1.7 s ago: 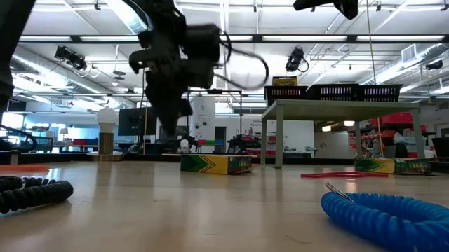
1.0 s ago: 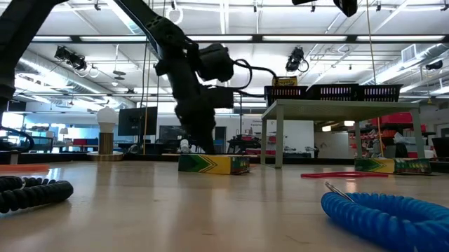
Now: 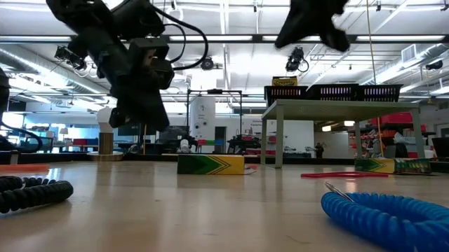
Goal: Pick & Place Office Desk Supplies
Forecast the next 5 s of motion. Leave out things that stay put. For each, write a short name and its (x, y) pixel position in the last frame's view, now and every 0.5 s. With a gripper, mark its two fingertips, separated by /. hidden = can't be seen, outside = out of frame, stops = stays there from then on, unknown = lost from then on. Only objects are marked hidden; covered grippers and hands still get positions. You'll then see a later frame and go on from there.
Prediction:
yellow and green crayon box: (211, 165) (211, 165) (211, 165) (209, 165) (222, 140) (225, 120) (221, 99) (217, 94) (218, 87) (226, 74) (238, 65)
robot's left gripper: (163, 130)/(166, 126) (172, 140)/(172, 139) (157, 145)/(157, 144) (157, 145)/(157, 144) (156, 139)/(157, 129) (186, 115)/(189, 92) (193, 111)/(197, 88) (198, 99)/(200, 80) (196, 101)/(196, 89) (210, 71)/(209, 59) (220, 62)/(220, 52)
robot's right gripper: (277, 47)/(277, 48) (243, 112)/(255, 121) (227, 153)/(240, 161) (233, 161)/(235, 162) (240, 125)/(240, 125) (241, 100)/(241, 100) (236, 79)/(236, 79) (233, 76)/(233, 76) (231, 72)/(233, 73) (250, 18)/(259, 40) (254, 6)/(259, 33)

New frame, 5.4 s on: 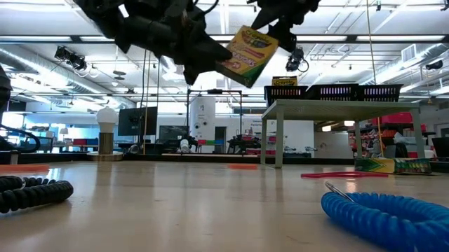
yellow and green crayon box: (247, 57) (259, 50) (287, 35) (291, 53) (295, 71) (297, 80) (297, 84) (295, 87) stops
black plastic basket: (286, 95) (286, 95) (286, 95) (291, 95) (296, 94) stops
black plastic basket: (332, 93) (332, 93) (332, 93) (339, 93) (345, 93) stops
black plastic basket: (377, 94) (377, 94) (377, 94) (382, 94) (387, 94) stops
robot's left gripper: (229, 66)/(229, 57) (241, 62)/(242, 53) (234, 75)/(239, 59) (234, 74)/(238, 61) stops
robot's right gripper: (254, 29)/(256, 50) (261, 37)/(262, 47) (285, 26)/(286, 30) (287, 70)/(286, 71) (297, 76)/(296, 76) (295, 76)/(293, 76) (296, 81)/(294, 80) (293, 80)/(291, 79) (292, 70)/(292, 69) (298, 61)/(299, 60) (354, 69)/(354, 69)

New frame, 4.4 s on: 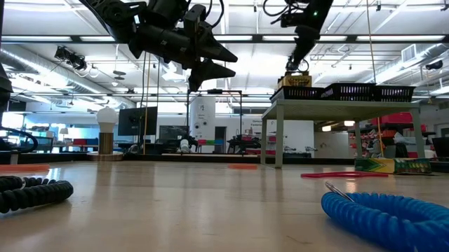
black plastic basket: (297, 95) (297, 95) (297, 95) (295, 95) (293, 95) (293, 95) (293, 95) (293, 95) (293, 95) (292, 95) (287, 94)
robot's left gripper: (234, 74)/(236, 60) (234, 73)/(236, 61) (235, 70)/(237, 60) (236, 70)/(237, 60) (236, 70)/(237, 60) (236, 69)/(237, 59) (233, 70)/(233, 64) (225, 68)/(225, 67) stops
robot's right gripper: (294, 65)/(295, 65) (347, 64)/(348, 64) (359, 86)/(359, 86) (363, 94)/(364, 94) (359, 95)/(360, 95) (360, 90)/(360, 90) (316, 62)/(317, 63) (298, 84)/(297, 83) (293, 91)/(293, 91) (291, 90)/(290, 90) (288, 88)/(288, 88)

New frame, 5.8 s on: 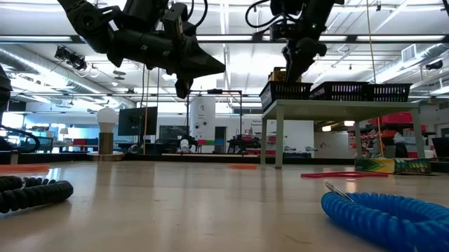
robot's left gripper: (224, 69)/(224, 69) (224, 70)/(224, 70) (224, 70)/(224, 70) (224, 70)/(224, 70) (224, 70)/(224, 70) (224, 69)/(224, 68) (224, 69)/(224, 68) (224, 71)/(224, 70) (213, 92)/(213, 91) (121, 99)/(122, 95) (34, 178)/(35, 177)
robot's right gripper: (288, 86)/(286, 85) (317, 58)/(317, 59) (316, 90)/(316, 90) (309, 91)/(309, 91) (363, 82)/(363, 82) (357, 95)/(358, 94) (351, 95)/(351, 95) (344, 71)/(344, 71) (334, 57)/(334, 57) (346, 78)/(345, 78) (338, 73)/(338, 73)

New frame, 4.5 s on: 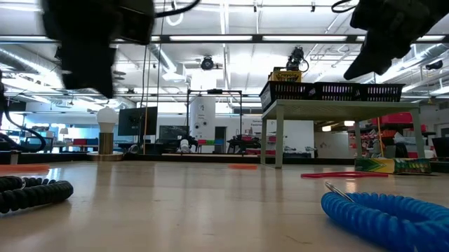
black coiled keychain: (28, 194) (33, 192) (38, 191) (44, 189) (41, 190) (38, 191) (42, 188) (101, 165) (216, 123) (239, 112) (240, 113)
robot's left gripper: (121, 99)/(122, 95) (34, 178)/(35, 177) (80, 181)/(86, 179) (88, 182)/(91, 182) (98, 166)/(95, 164) (86, 185)/(74, 187) (72, 195)/(57, 198) (128, 139)/(128, 138) (207, 128)/(207, 128) (228, 117)/(229, 117) (228, 119)/(229, 118)
robot's right gripper: (346, 78)/(345, 78) (338, 73)/(338, 73) (338, 73)/(338, 73) (338, 72)/(338, 73) (338, 72)/(338, 72) (337, 72)/(337, 72) (337, 71)/(337, 72) (337, 71)/(337, 72) (321, 79)/(321, 79) (258, 82)/(263, 94) (250, 99)/(256, 109)

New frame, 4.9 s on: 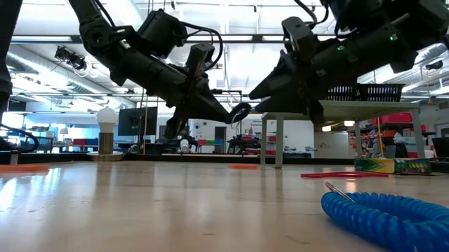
black coiled keychain: (240, 113) (241, 112) (256, 99) (279, 78) (336, 51) (363, 80) hidden hidden hidden hidden hidden
robot's left gripper: (228, 119)/(229, 118) (230, 116)/(231, 115) (236, 105)/(237, 103) (224, 105)/(229, 94) (225, 96)/(228, 87) (225, 96)/(228, 87) (224, 97)/(228, 89) (222, 102)/(226, 94) (217, 130)/(223, 124) (228, 158)/(236, 156) (226, 167)/(227, 167)
robot's right gripper: (250, 98)/(256, 110) (245, 102)/(250, 111) (247, 104)/(247, 105) (278, 81)/(279, 83) (340, 44)/(341, 45) (362, 75)/(363, 74) (363, 85)/(371, 83) (361, 59)/(369, 58) (345, 44)/(346, 44) (335, 31)/(335, 31) (333, 29)/(334, 29)

